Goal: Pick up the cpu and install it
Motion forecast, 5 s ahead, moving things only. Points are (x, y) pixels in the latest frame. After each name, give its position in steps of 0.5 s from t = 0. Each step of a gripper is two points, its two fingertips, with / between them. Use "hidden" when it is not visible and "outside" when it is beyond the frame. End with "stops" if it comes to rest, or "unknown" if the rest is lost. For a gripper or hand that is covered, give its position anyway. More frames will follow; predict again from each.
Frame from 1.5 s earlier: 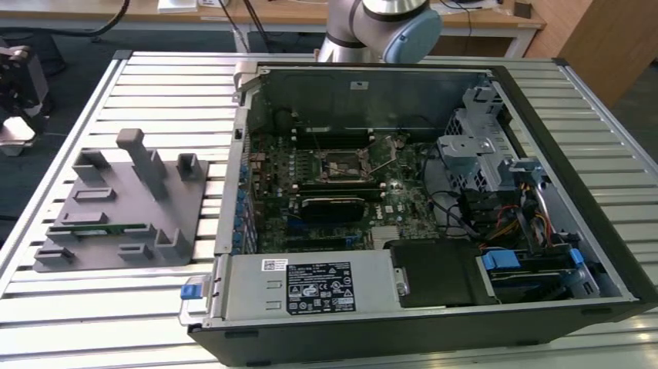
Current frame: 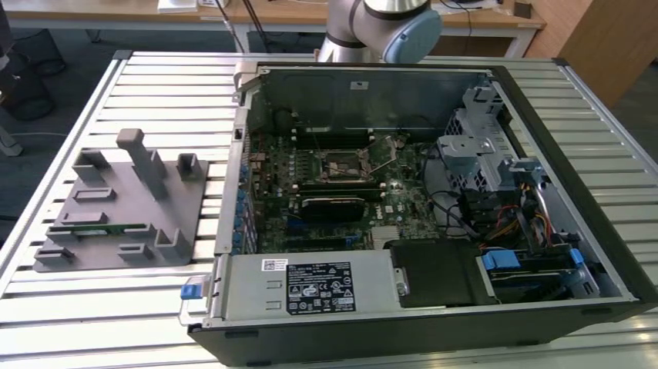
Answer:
silver square CPU: hidden hidden (23, 96) (37, 98) (48, 99) (45, 94) (48, 90) (58, 89) (83, 92) (104, 94) (116, 95)
gripper: (18, 100)/outside (33, 100)/outside (51, 101)/(9, 102) (74, 106)/(33, 106) (83, 108)/(42, 108) (81, 103)/(40, 103) (79, 96)/(37, 96) (90, 96)/(50, 97) (113, 98)/(73, 100) (135, 101)/(96, 102) (148, 101)/(109, 103)

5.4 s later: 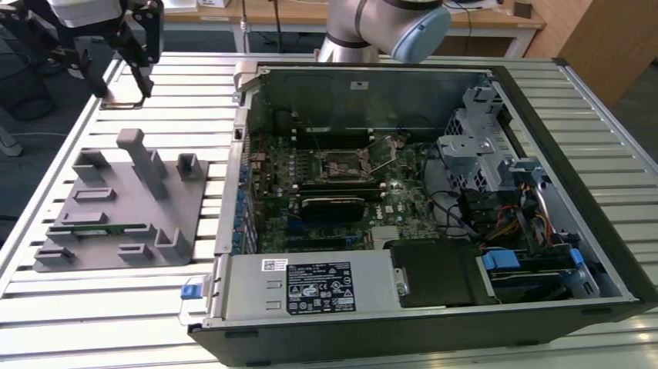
silver square CPU: (123, 95) (146, 96) (167, 96) (189, 97) (210, 97) (231, 98) (252, 98) (272, 99) (292, 99) (313, 100) (332, 101)
gripper: (151, 102)/(112, 103) (170, 102)/(132, 103) (190, 102)/(153, 104) (211, 103)/(174, 104) (231, 103)/(195, 105) (251, 103)/(215, 105) (270, 104)/(235, 106) (290, 104)/(255, 107) (309, 105)/(274, 107) (327, 105)/(294, 108) (346, 105)/(313, 108)

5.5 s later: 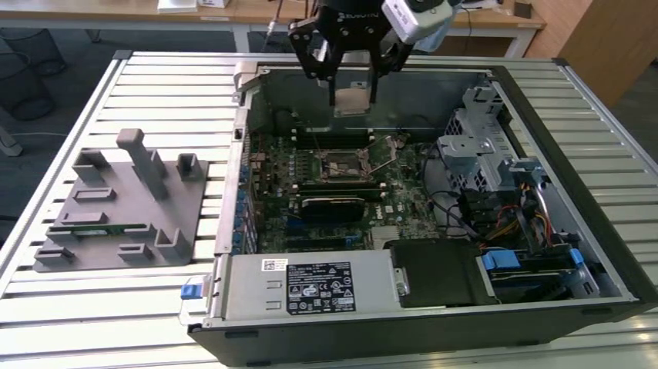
silver square CPU: (352, 101) (371, 101) (387, 101) (396, 103) (400, 105) (399, 105) (399, 106) stops
gripper: (364, 106)/(331, 109) (382, 106)/(350, 109) (397, 105)/(365, 108) (410, 106)/(378, 109) (412, 107)/(380, 110) (413, 110)/(380, 111) (412, 110)/(380, 111) (411, 109)/(380, 112) (410, 108)/(379, 113) (410, 109)/(379, 115) (410, 113)/(379, 116)

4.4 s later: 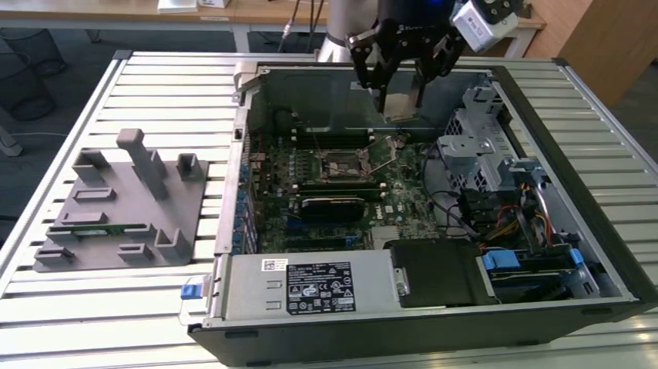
silver square CPU: (399, 108) (397, 110) (396, 112) (395, 115) (394, 118) (391, 118) (388, 114) (386, 114) (384, 115) (379, 117) (366, 117)
gripper: (410, 109)/(379, 114) (410, 112)/(379, 116) (410, 116)/(378, 118) (410, 120)/(378, 120) (409, 125)/(377, 122) (407, 125)/(375, 121) (403, 121)/(372, 116) (400, 120)/(369, 114) (399, 122)/(369, 115) (396, 126)/(366, 118) (382, 126)/(353, 118)

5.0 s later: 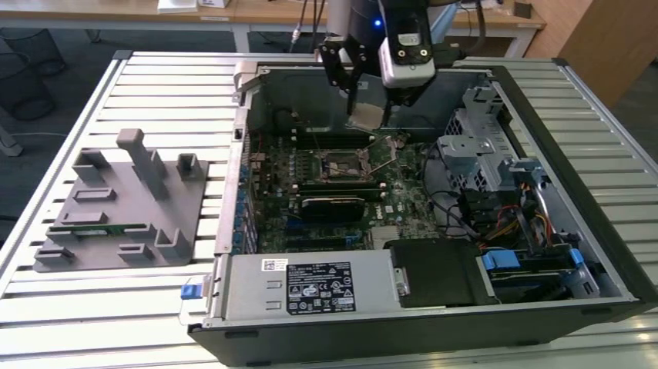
silver square CPU: (366, 117) (365, 120) (364, 123) (363, 126) (362, 127) (361, 128) (361, 130) (360, 132) stops
gripper: (382, 126)/(353, 118) (380, 128)/(351, 119) (379, 133)/(351, 124) (379, 135)/(351, 124) (378, 137)/(352, 125) (377, 140)/(352, 126) (376, 142)/(353, 127) (375, 144)/(354, 128) (374, 147)/(355, 130) (373, 149)/(356, 131) (371, 151)/(356, 132)

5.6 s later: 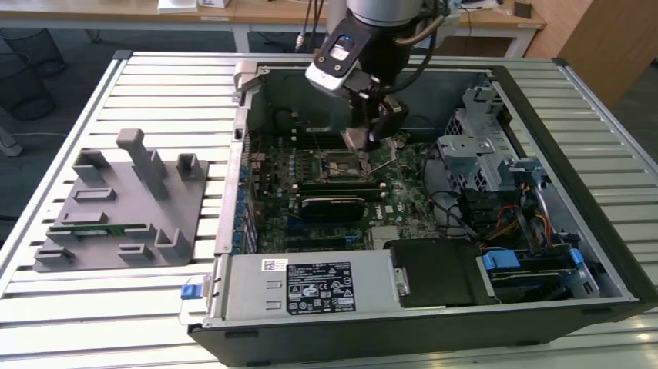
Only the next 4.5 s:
gripper: (369, 154)/(357, 134) (368, 155)/(358, 135) (363, 152)/(354, 132) (360, 153)/(352, 133) (358, 154)/(351, 134) (357, 155)/(351, 136) (355, 154)/(350, 135) (354, 153)/(349, 135) (352, 155)/(348, 137) (352, 159)/(347, 140)

